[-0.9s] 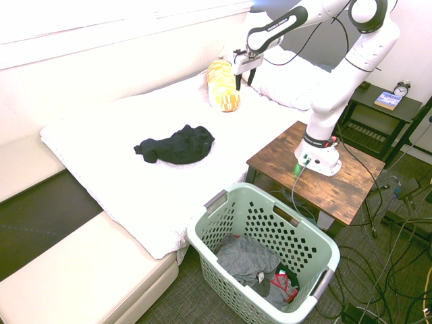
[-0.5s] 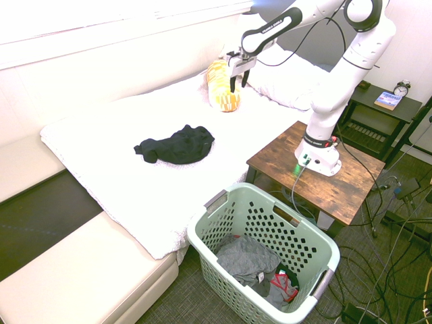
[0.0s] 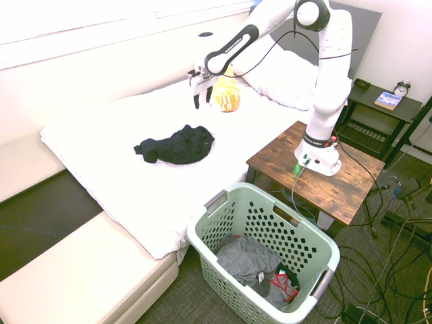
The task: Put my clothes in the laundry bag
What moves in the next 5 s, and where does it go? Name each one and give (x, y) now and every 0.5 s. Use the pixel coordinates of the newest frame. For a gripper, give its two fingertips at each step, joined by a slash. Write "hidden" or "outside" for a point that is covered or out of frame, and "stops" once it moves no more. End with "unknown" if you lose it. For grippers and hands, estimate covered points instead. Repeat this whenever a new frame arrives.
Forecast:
black garment: (179, 146) (179, 147) (179, 148) (176, 149) (176, 149) (175, 149) (174, 149) (167, 144) (173, 150) (211, 186) (286, 236)
robot gripper: (197, 109)/(207, 103) (185, 138)/(193, 131) (186, 155)/(195, 146) (181, 155)/(189, 149) (181, 154)/(187, 149) (180, 153)/(185, 150) (178, 148)/(181, 146) (169, 129)/(172, 127) (173, 135)/(177, 133) (216, 179)/(216, 176) (291, 217)/(290, 214)

